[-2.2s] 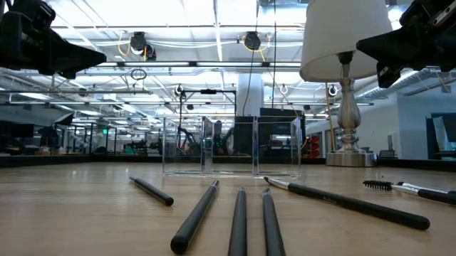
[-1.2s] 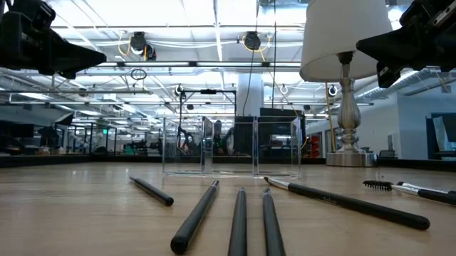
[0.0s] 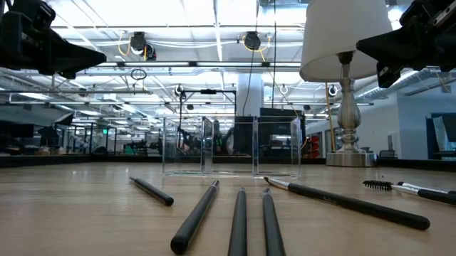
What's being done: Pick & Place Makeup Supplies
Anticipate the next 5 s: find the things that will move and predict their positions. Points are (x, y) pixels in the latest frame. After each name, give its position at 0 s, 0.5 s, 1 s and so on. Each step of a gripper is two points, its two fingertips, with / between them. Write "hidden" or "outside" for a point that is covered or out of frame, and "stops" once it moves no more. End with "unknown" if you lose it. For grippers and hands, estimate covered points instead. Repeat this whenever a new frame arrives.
robot's left gripper: (107, 60)/(105, 58) (107, 60)/(105, 58) (107, 60)/(105, 58) (107, 60)/(105, 58) (107, 60)/(105, 58) (107, 60)/(105, 58) (107, 60)/(105, 58) (107, 60)/(105, 58) (108, 46)/(106, 44) stops
robot's right gripper: (366, 56)/(366, 56) (366, 56)/(366, 56) (366, 56)/(366, 56) (366, 56)/(366, 56) (366, 56)/(366, 56) (366, 56)/(366, 56) (366, 56)/(366, 56) (366, 56)/(366, 56) (366, 50)/(366, 50) (362, 46)/(362, 46) (339, 19)/(339, 19)

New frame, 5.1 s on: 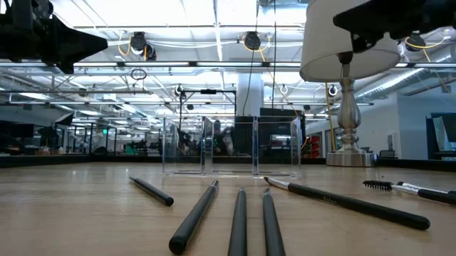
robot's left gripper: (109, 46)/(108, 43) (110, 52)/(110, 51) (110, 51)/(110, 50) (110, 51)/(110, 50) (110, 53)/(110, 51) stops
robot's right gripper: (339, 5)/(339, 5) outside outside outside (399, 65)/(399, 65) (443, 76)/(443, 78) outside outside (440, 185)/outside (454, 222)/outside outside

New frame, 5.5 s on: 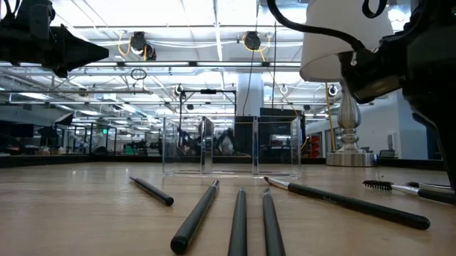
small eyeshadow brush: (440, 187) (440, 187) (440, 187) (440, 187) (440, 187) (441, 187) (440, 187) (434, 178) (427, 169) (426, 172) (434, 193)
black spoolie brush: (420, 192) (420, 192) (420, 192) (420, 192) (420, 192) (420, 192) (420, 192) (420, 192) (420, 192) (414, 194) (399, 198)
robot's right gripper: outside outside outside outside outside outside outside outside outside (455, 143)/(454, 144) outside

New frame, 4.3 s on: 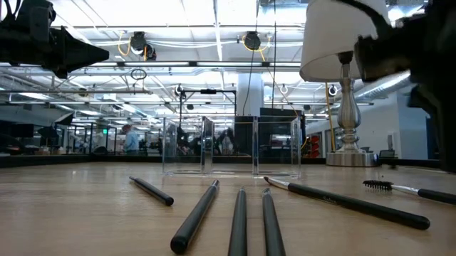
small eyeshadow brush: (423, 164) (431, 185) (437, 198) (439, 198) (439, 198) (439, 198) (439, 199) (437, 200) (436, 200) (433, 200) (426, 196)
black spoolie brush: (420, 192) (405, 196) (396, 198) (396, 198) (396, 198) (396, 198) (396, 199) (394, 200) (392, 202) stops
robot's right gripper: outside (455, 137)/(455, 137) outside outside outside outside outside outside outside outside (447, 203)/(447, 203)

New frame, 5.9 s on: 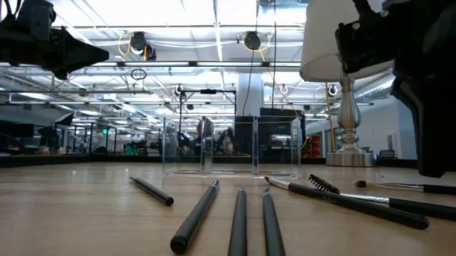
black spoolie brush: (392, 203) (392, 203) (392, 203) (392, 203) (392, 203) (392, 203) (393, 204) (398, 209) stops
long black angled brush: (346, 202) (346, 202) (346, 202) (346, 202) (346, 202) (346, 202) (337, 203) (306, 205) (302, 205) stops
robot's right gripper: (432, 173)/(432, 172) (406, 172)/(406, 168) (429, 201)/(427, 197) outside outside (451, 232)/(451, 232) (408, 177)/(408, 177) (408, 175)/(408, 175) (401, 50)/(381, 79) outside outside

